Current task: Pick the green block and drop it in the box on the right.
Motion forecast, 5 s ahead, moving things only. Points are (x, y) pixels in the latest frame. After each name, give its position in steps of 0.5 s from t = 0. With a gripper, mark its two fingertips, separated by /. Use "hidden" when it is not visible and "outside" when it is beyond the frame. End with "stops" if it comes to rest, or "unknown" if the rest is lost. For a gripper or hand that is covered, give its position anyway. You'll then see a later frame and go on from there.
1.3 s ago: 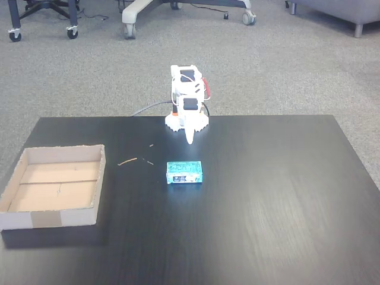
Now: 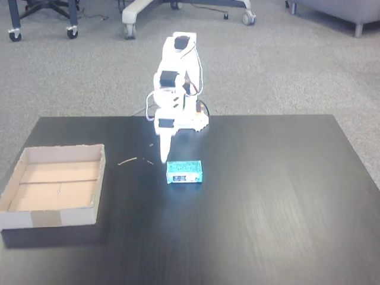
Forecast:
green tissue pack block: (184, 172) (185, 172) (119, 108) (75, 125) (60, 168) (59, 177) stops
white robot gripper: (163, 163)/(164, 160) (188, 180)/(182, 170) (105, 102)/(118, 110) (62, 123)/(79, 128) (64, 123)/(81, 135) (100, 111)/(114, 126) (151, 129)/(157, 134) (192, 143)/(192, 141) stops

